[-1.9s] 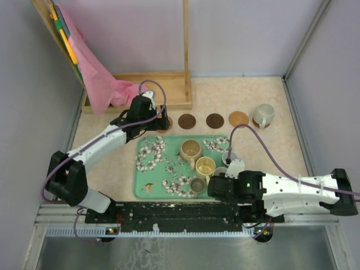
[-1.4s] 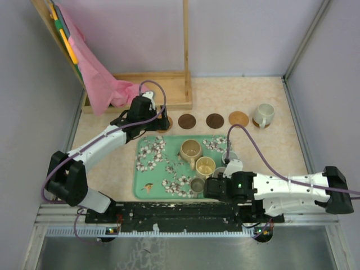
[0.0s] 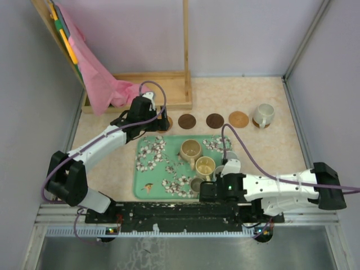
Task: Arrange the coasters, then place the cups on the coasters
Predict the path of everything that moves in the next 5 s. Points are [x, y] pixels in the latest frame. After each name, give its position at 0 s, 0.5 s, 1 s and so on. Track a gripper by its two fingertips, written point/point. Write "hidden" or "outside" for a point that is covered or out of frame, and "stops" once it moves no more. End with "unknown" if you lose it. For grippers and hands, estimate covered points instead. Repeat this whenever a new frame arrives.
light blue mug: [221, 174] [221, 171] [221, 169] [221, 165] [221, 161] [223, 153] [228, 138] [233, 122] [240, 115] stops
robot's right gripper: [220, 191]/[222, 191] [220, 188]/[223, 189] [222, 185]/[225, 185] [220, 180]/[222, 180] [220, 176]/[222, 177] [221, 169]/[223, 169] [228, 150]/[231, 151] [231, 135]/[233, 136] [239, 127]/[241, 128] [239, 122]/[241, 122] [240, 124]/[242, 124]

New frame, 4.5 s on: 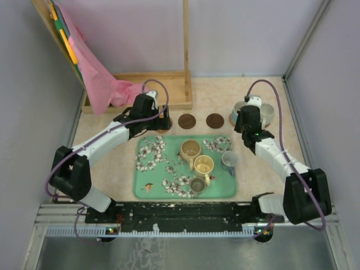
robot's right gripper: [239, 122]/[241, 122] [240, 124]/[242, 124] [240, 121]/[243, 122] [240, 120]/[242, 120] [240, 121]/[242, 121] [240, 121]/[242, 121] [239, 121]/[242, 121] [239, 121]/[243, 121] [241, 117]/[246, 119] [237, 125]/[243, 126] [233, 145]/[238, 146]

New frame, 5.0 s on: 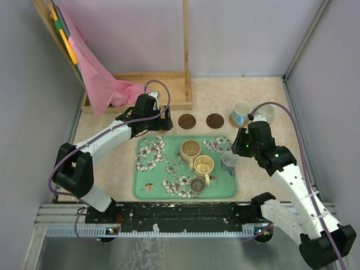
robot's right gripper: [232, 146]/[238, 147] [227, 164]/[233, 165] [233, 173]/[238, 174] [233, 172]/[238, 174] [232, 170]/[237, 171] [230, 170]/[234, 172] [228, 169]/[232, 170] [228, 167]/[233, 168] [227, 165]/[231, 166] stops

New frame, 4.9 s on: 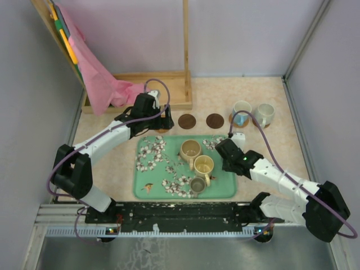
robot's right gripper: [226, 164]/[230, 165] [228, 162]/[229, 162] [227, 160]/[229, 160] [219, 146]/[221, 146] [215, 127]/[217, 127] [217, 124]/[219, 124] stops

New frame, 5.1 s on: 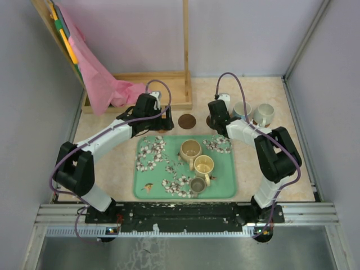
robot's right gripper: [216, 123]/[217, 123] [215, 123]/[218, 123] [215, 124]/[219, 124] [215, 123]/[219, 124] [217, 118]/[221, 119] [214, 133]/[218, 133] [213, 158]/[217, 157] [205, 172]/[210, 172] [206, 176]/[211, 176] [204, 178]/[209, 177] [204, 177]/[207, 176]

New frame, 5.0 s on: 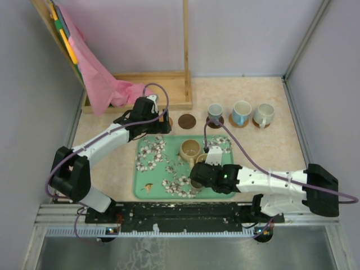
yellow mug: [205, 164] [206, 164] [206, 164] [207, 164] [208, 164] [210, 164] [213, 163] [213, 163] [213, 156] [211, 141] [209, 128]
robot's left gripper: [153, 129]/[171, 129] [153, 129]/[171, 129] [153, 129]/[171, 129] [154, 129]/[171, 129] [154, 129]/[171, 129] [154, 129]/[171, 129] [154, 129]/[171, 129] [154, 129]/[171, 129] [154, 129]/[171, 129] [150, 129]/[167, 128] [146, 128]/[163, 127]
robot's right gripper: [204, 177]/[207, 177] [205, 177]/[209, 177] [208, 176]/[212, 176] [207, 176]/[211, 176] [208, 175]/[212, 175] [211, 176]/[215, 176] [212, 175]/[214, 175] [212, 175]/[215, 175] [212, 169]/[214, 169] [212, 153]/[214, 152] [205, 133]/[208, 132]

